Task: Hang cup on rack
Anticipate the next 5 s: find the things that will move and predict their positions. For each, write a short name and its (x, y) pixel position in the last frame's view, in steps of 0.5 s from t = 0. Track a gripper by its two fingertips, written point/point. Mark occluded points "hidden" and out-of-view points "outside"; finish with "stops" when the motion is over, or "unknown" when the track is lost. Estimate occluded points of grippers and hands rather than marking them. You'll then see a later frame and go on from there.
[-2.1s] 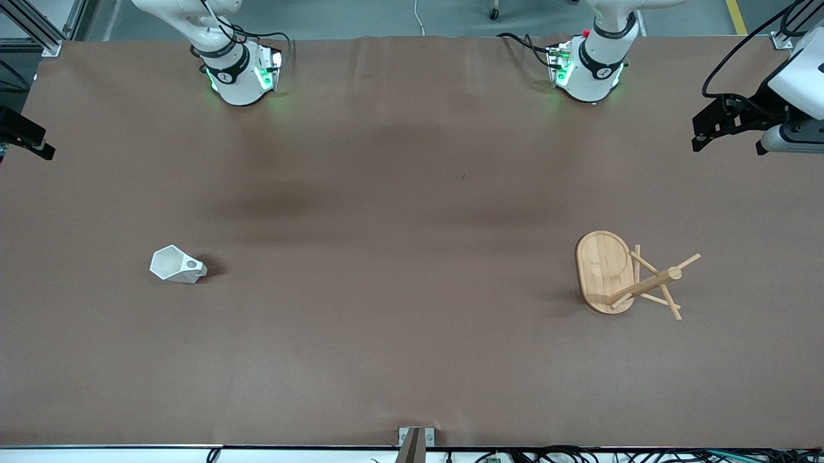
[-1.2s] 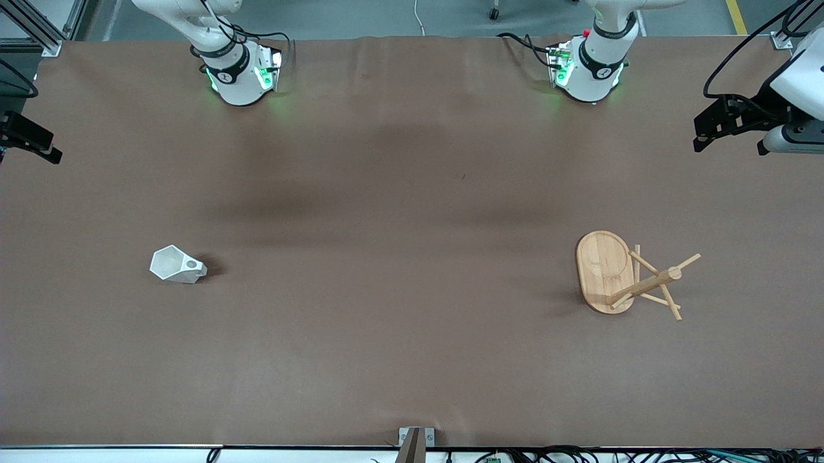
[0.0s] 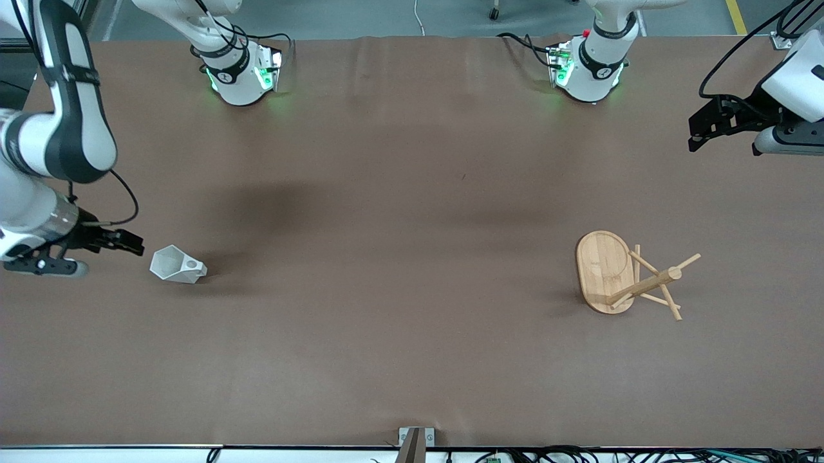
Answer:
white faceted cup: (176, 265) (178, 265) (179, 265) (180, 262) (180, 260) (179, 260) (180, 259) (176, 250) (218, 240) (298, 222) (367, 202)
robot's left gripper: (693, 147)/(751, 151) (693, 147)/(751, 151) (693, 147)/(751, 151) (692, 147)/(751, 151) (692, 147)/(751, 151) (692, 147)/(750, 151) (693, 147)/(752, 151) (693, 147)/(752, 151) (690, 149)/(748, 153) (669, 152)/(726, 159) (568, 139)/(619, 163)
robot's right gripper: (99, 248)/(138, 250) (123, 266)/(159, 268) (135, 270)/(169, 272) (136, 264)/(170, 267) (137, 258)/(171, 260) (143, 258)/(170, 259) (159, 258)/(160, 258) (143, 251)/(144, 251) (194, 244)/(195, 244) (282, 228)/(283, 227) (355, 202)/(356, 202)

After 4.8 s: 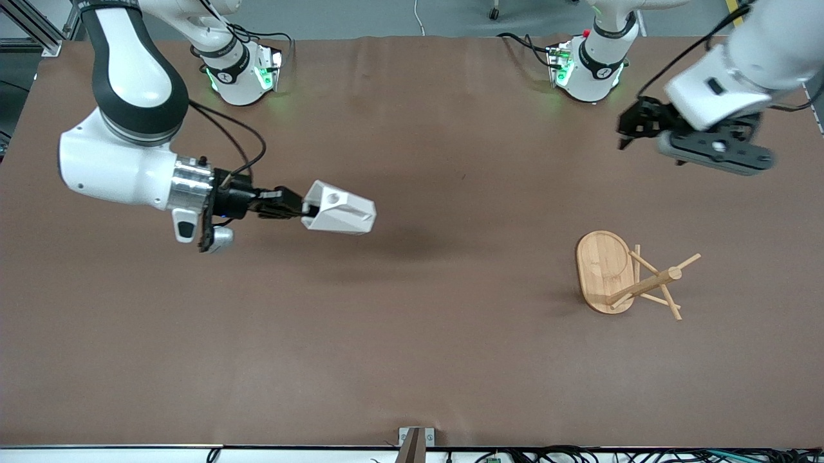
white faceted cup: (339, 208) (396, 196) (428, 187) (437, 180) (439, 177) (439, 177) (437, 181) (435, 185) (454, 201) (485, 223) (531, 247)
robot's left gripper: (624, 146)/(677, 160) (517, 125)/(561, 156) (477, 120)/(507, 161) (478, 130)/(499, 176) (462, 142)/(479, 187) (454, 155)/(468, 200) (452, 163)/(463, 201) (450, 164)/(462, 198) (461, 173)/(482, 204) (487, 190)/(515, 216) (532, 220)/(568, 237)
robot's right gripper: (319, 213)/(320, 213) (387, 197)/(387, 197) (412, 190)/(413, 190) (418, 186)/(419, 185) (421, 183)/(422, 183) (421, 184)/(421, 183) (419, 187)/(420, 186) (418, 186)/(419, 185) (372, 198)/(377, 185) (248, 217)/(269, 205) (111, 212)/(151, 206)

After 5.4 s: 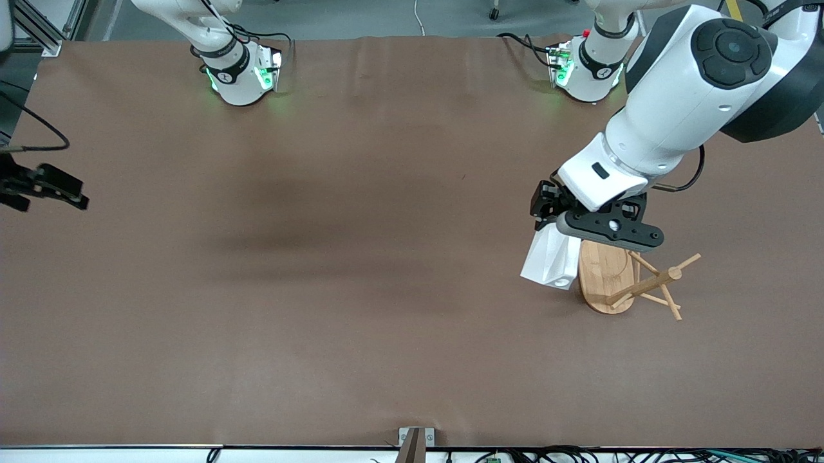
white faceted cup: (552, 256) (571, 251) (578, 250) (580, 248) (588, 248) (600, 250) (611, 250) (620, 251) (626, 253) (630, 265) (633, 286)
robot's left gripper: (539, 226)/(577, 235) (556, 222)/(593, 225) (555, 224)/(590, 224) (551, 226)/(584, 226) (577, 226)/(608, 229) (589, 226)/(620, 231) (597, 227)/(629, 232) (609, 228)/(640, 234) (618, 230)/(650, 236) (616, 229)/(650, 235) (615, 229)/(657, 237)
robot's right gripper: (32, 206)/(86, 205) outside/(52, 176) outside/(55, 168) outside/(53, 169) outside/(52, 170) outside/(52, 174) outside/(50, 174) stops

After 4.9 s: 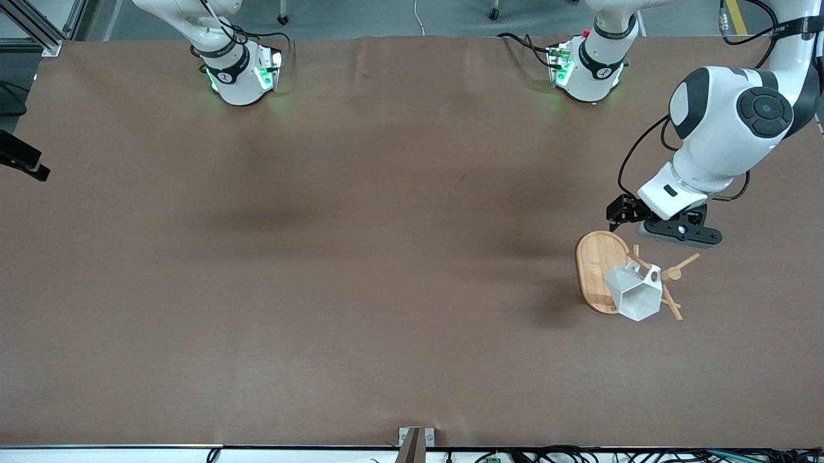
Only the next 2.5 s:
robot's left gripper: (614, 228)/(656, 236) (622, 232)/(667, 241) (659, 223)/(709, 230) (692, 193)/(748, 198) (688, 159)/(746, 163) (695, 170)/(752, 174)

